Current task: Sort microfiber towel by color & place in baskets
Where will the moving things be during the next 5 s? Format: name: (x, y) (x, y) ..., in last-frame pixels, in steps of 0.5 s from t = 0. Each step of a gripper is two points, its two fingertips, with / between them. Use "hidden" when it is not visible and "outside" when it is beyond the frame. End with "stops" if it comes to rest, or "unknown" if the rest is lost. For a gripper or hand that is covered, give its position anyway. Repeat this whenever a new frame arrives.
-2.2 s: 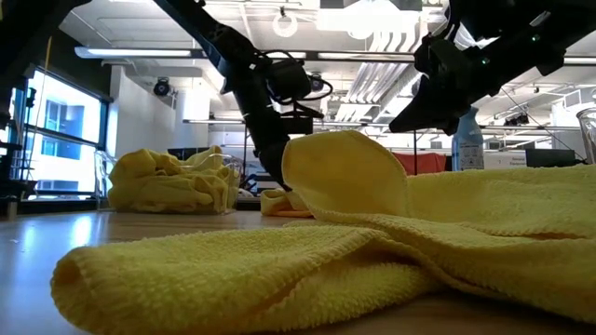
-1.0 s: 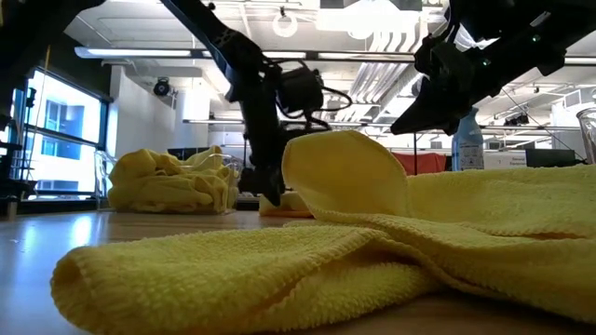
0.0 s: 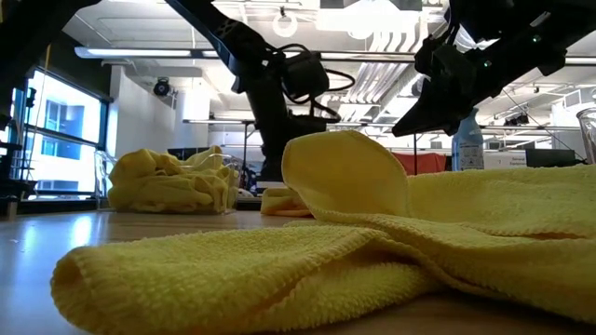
yellow microfiber towel: (303, 197) (305, 177) (291, 123) (218, 88) (194, 113) (191, 150) (186, 164) (191, 163) (191, 158) (191, 159) (191, 165)
robot's left gripper: (294, 184)/(293, 187) (296, 167)/(296, 167) (268, 53)/(268, 53) outside (186, 31)/(186, 31) (188, 122)/(188, 122) (192, 184)/(192, 184) (192, 198)/(197, 197) (197, 149)/(204, 147) (193, 141)/(200, 138) (186, 196)/(192, 196)

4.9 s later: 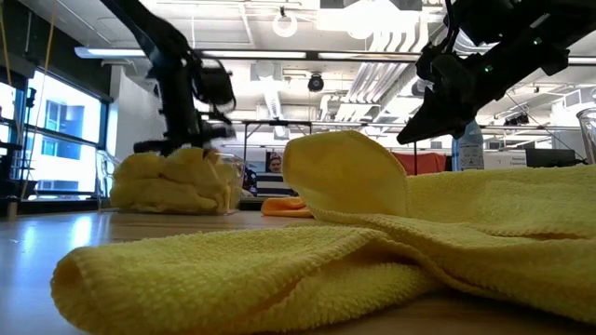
orange microfiber towel: (312, 207) (312, 207) (312, 207) (312, 207) (312, 207) (312, 207) (312, 207) (312, 207) (312, 207) (314, 207) (371, 173)
robot's left gripper: (189, 184)/(195, 184) (187, 198)/(193, 198) (189, 160)/(195, 159) (176, 156)/(182, 155) (163, 190)/(169, 189) (174, 154)/(180, 153) (192, 133)/(195, 131) (197, 145)/(196, 143) (192, 150)/(190, 148) (191, 150)/(189, 148) (210, 119)/(208, 117)
robot's right gripper: (398, 140)/(398, 141) (398, 141)/(398, 141) (398, 141)/(398, 141) (398, 141)/(398, 141) (398, 141)/(398, 141) (399, 143)/(399, 143) (399, 142)/(399, 143) (366, 120)/(368, 122) (323, 153)/(332, 153) (336, 206)/(345, 204) (360, 205)/(361, 205)

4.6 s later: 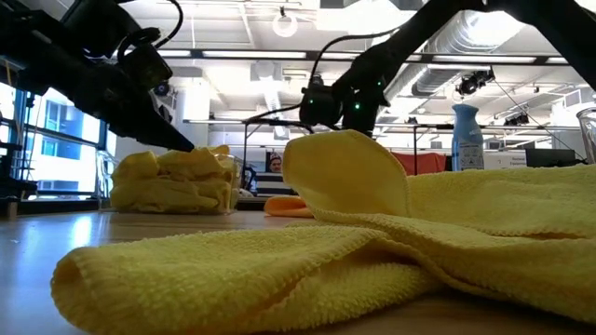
orange microfiber towel: (315, 207) (385, 164) (456, 122) (526, 79) hidden hidden hidden hidden hidden hidden hidden
robot's left gripper: (192, 149)/(189, 148) (210, 119)/(208, 117) (209, 120)/(208, 117) (209, 120)/(207, 117) (209, 120)/(207, 118) (209, 121)/(208, 118) (205, 128)/(203, 125) stops
robot's right gripper: (337, 214)/(345, 212) (367, 184)/(367, 184) (424, 59)/(424, 59) (530, 5)/(530, 5) outside outside outside outside outside outside outside

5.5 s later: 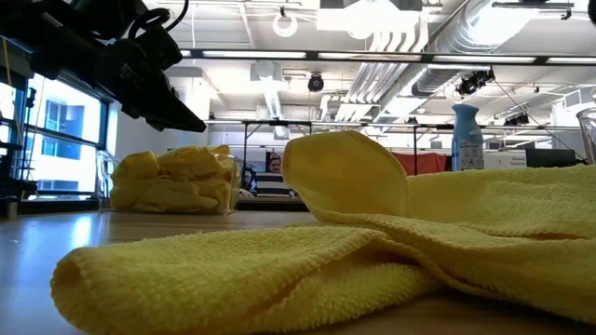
yellow microfiber towel: (349, 242) (349, 242) (349, 242) (349, 242) (349, 242) (349, 242) (349, 242) (349, 244) (350, 248) (350, 241) (275, 156)
robot's left gripper: (204, 129)/(202, 127) (204, 129)/(202, 127) (204, 129)/(202, 127) (204, 130)/(202, 127) (206, 123)/(204, 121) (245, 76)/(243, 72) (307, 100)/(306, 97) (331, 145)/(330, 144) (323, 175)/(322, 178) (312, 156)/(312, 156) (256, 16)/(256, 16)
robot's right gripper: outside outside outside (534, 116)/(544, 118) (401, 155)/(401, 158) (401, 179)/(401, 180) (397, 174)/(397, 175) (395, 170)/(395, 171) stops

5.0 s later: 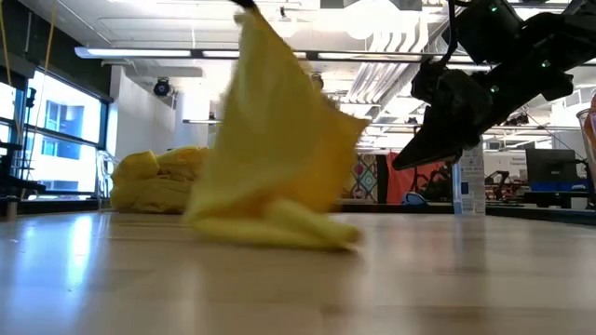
yellow microfiber towel: (275, 156) (188, 93) (146, 72) (146, 95) (148, 122) (145, 144) (148, 158) stops
robot's left gripper: (256, 16)/(256, 16) outside outside outside (151, 74)/(151, 74) (174, 139)/(174, 139) (160, 176)/(173, 176) (156, 187)/(171, 187) (163, 150)/(178, 146) (149, 139)/(166, 134) (169, 168)/(185, 165)

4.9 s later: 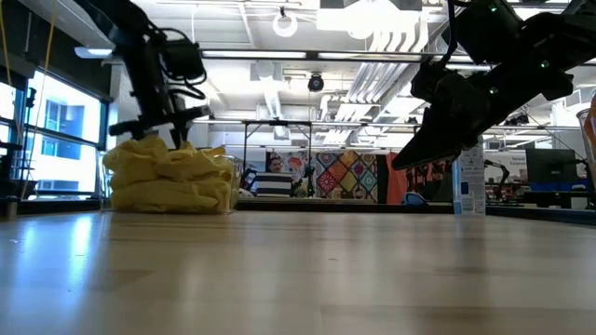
robot's left gripper: (164, 164)/(181, 161) (162, 197)/(179, 197) (167, 175)/(183, 172) (162, 137)/(178, 134) (175, 169)/(191, 167) (171, 190)/(188, 189) (178, 146)/(193, 143) (208, 108)/(219, 102) (221, 75)/(221, 74) (182, 55)/(182, 55) (151, 56)/(151, 56)

